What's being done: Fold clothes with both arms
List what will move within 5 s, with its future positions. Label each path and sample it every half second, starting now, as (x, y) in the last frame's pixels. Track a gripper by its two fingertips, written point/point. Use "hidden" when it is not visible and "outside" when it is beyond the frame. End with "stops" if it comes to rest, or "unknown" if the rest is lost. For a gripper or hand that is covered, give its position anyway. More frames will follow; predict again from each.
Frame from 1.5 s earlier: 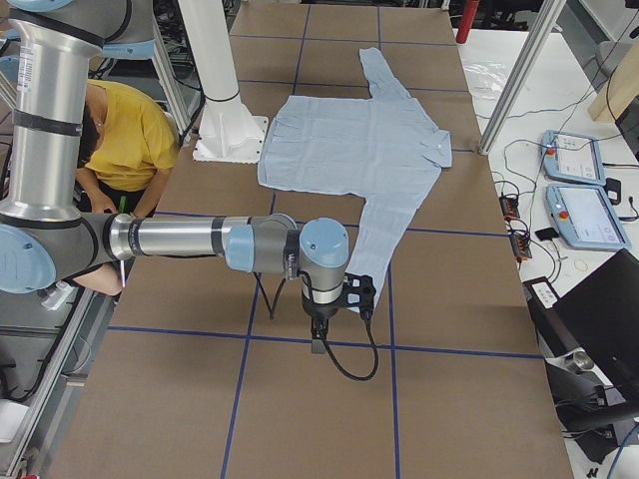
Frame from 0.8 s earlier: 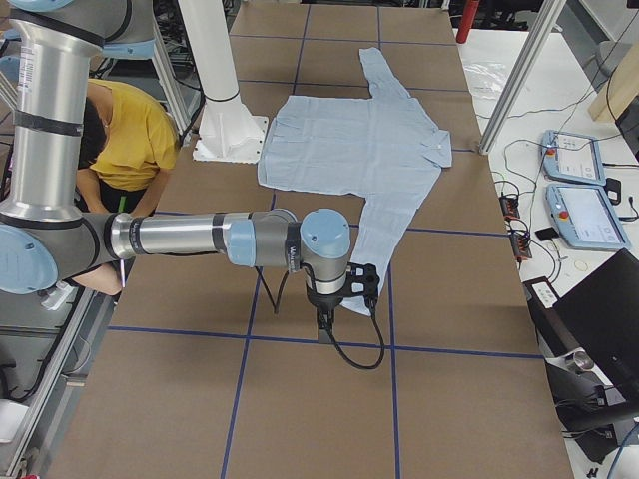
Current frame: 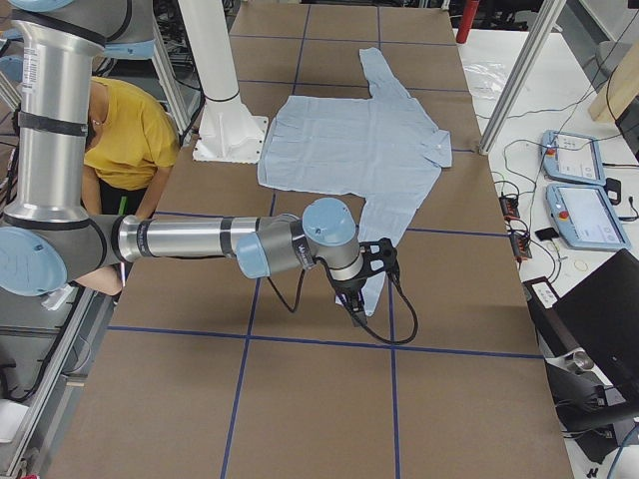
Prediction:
light blue long-sleeved shirt: (359, 158) (359, 158) (359, 158) (359, 158) (359, 158) (359, 158) (359, 156) (358, 151) (357, 147) stops
robot's right gripper: (354, 285)/(361, 319) (366, 272)/(365, 304) (364, 281)/(360, 309) (355, 288)/(353, 310) (350, 293)/(348, 311) (350, 302)/(350, 302) (367, 273)/(367, 273) (397, 200)/(397, 200) (403, 129)/(403, 129) (391, 108)/(391, 108) (376, 103)/(376, 103)

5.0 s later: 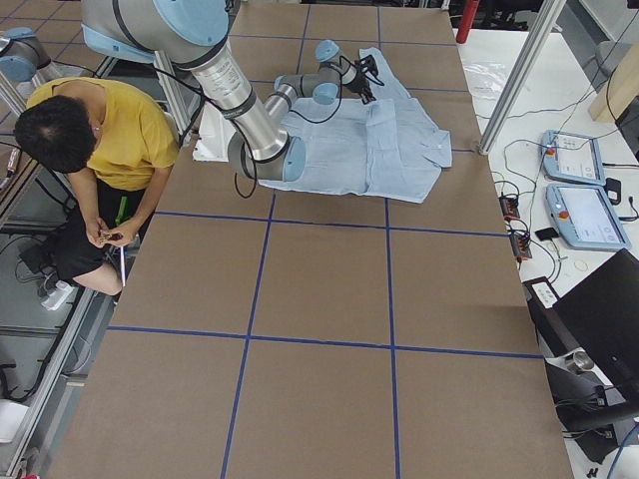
robot's left gripper: outside outside outside (377, 1)/(369, 9) (367, 28)/(364, 33) (363, 42)/(359, 47) (362, 45)/(359, 51) (362, 48)/(359, 54) (361, 51)/(358, 56) stops
robot's right gripper: (376, 103)/(376, 103) (372, 98)/(372, 107) (401, 112)/(400, 129) (419, 160)/(422, 182) (408, 213)/(414, 241) (399, 222)/(405, 251) (397, 224)/(403, 253) stops

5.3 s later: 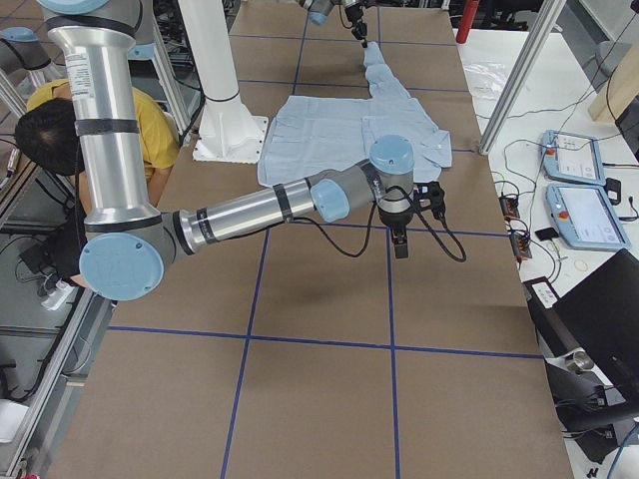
robot's left gripper: (366, 49)/(366, 49) (389, 51)/(389, 51) (389, 89)/(389, 89) (373, 129)/(373, 129) (361, 142)/(357, 145) (365, 127)/(357, 133) (382, 93)/(372, 100) (395, 69)/(382, 77) stops
robot's right gripper: (396, 226)/(401, 256) (396, 226)/(401, 255) (396, 226)/(401, 256) (396, 227)/(401, 256) (397, 225)/(401, 254) (393, 199)/(393, 226) (392, 166)/(393, 187) (393, 147)/(396, 162) (393, 140)/(397, 150) (382, 148)/(387, 155) (377, 157)/(383, 161)

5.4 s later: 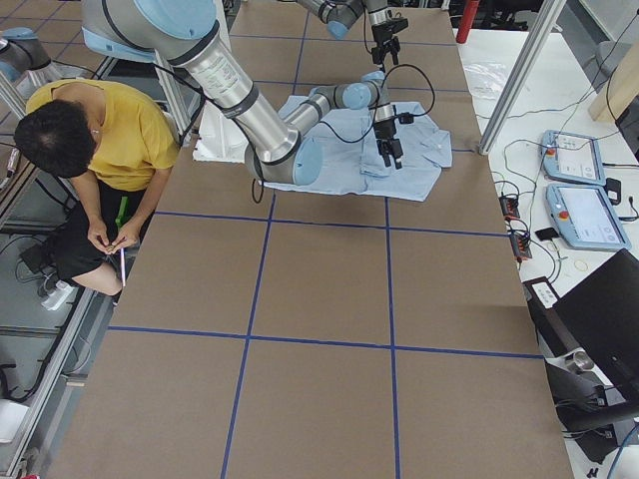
robot's left gripper: (396, 66)/(383, 74) (394, 65)/(383, 73) (377, 64)/(369, 69) (339, 71)/(334, 76) (309, 85)/(307, 91) (296, 93)/(295, 99) (294, 96)/(293, 101) (294, 98)/(294, 100) stops
robot's right gripper: (389, 167)/(399, 170) (410, 178)/(422, 186) (380, 163)/(384, 181) (340, 171)/(338, 194) (311, 184)/(306, 205) (298, 184)/(292, 204) (296, 184)/(290, 204) (295, 184)/(290, 204) (292, 185)/(285, 204) (282, 184)/(275, 202) (276, 180)/(270, 193)

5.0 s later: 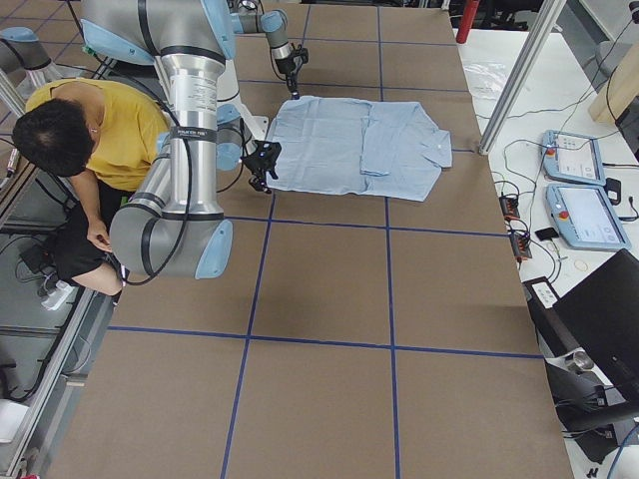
light blue long-sleeved shirt: (353, 149) (353, 149) (353, 149) (353, 149) (346, 143) (339, 138) (339, 136) (349, 140) (359, 143) (362, 147) (362, 149)
robot's left gripper: (298, 100)/(298, 100) (299, 99)/(299, 99) (299, 99)/(299, 99) (299, 98)/(299, 98) (299, 97)/(299, 97) (286, 80)/(286, 80) (273, 42)/(273, 42) (310, 60)/(310, 60) (352, 64)/(352, 64) (372, 86)/(372, 86) (380, 101)/(380, 101)
robot's right gripper: (276, 180)/(270, 193) (273, 179)/(268, 190) (270, 180)/(266, 189) (266, 182)/(263, 188) (267, 183)/(267, 183) (258, 155)/(258, 155) (255, 136)/(255, 136) (292, 131)/(292, 131) (354, 137)/(354, 137) (383, 164)/(383, 164) (389, 182)/(389, 182)

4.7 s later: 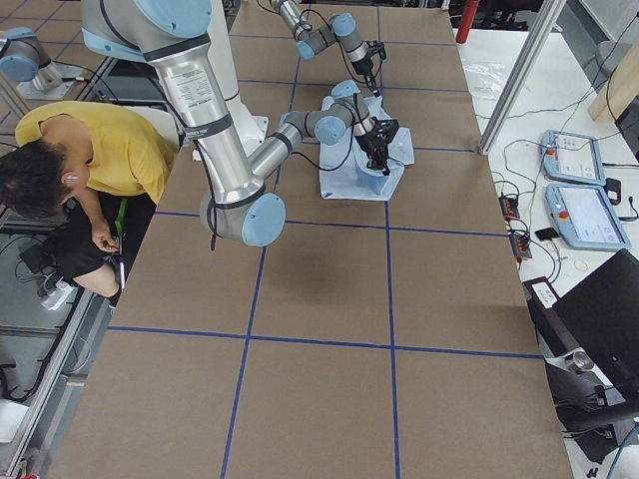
light blue long-sleeved shirt: (362, 149) (362, 149) (362, 149) (362, 149) (362, 148) (362, 147) (361, 147) (358, 140) (370, 134) (386, 129) (397, 125)
robot's left gripper: (378, 96)/(378, 96) (380, 102)/(380, 102) (380, 102)/(380, 102) (372, 93)/(370, 99) (347, 93)/(343, 100) (334, 103)/(331, 108) (327, 105)/(327, 106) (337, 94)/(337, 94) (391, 84)/(391, 84) (432, 90)/(432, 90) (443, 78)/(441, 85)
robot's right gripper: (387, 174)/(387, 174) (387, 183)/(387, 183) (389, 178)/(384, 187) (389, 169)/(382, 186) (388, 168)/(382, 185) (388, 168)/(382, 185) (388, 168)/(382, 185) (387, 168)/(381, 185) (387, 164)/(381, 182) (386, 160)/(380, 177) (387, 151)/(381, 169)

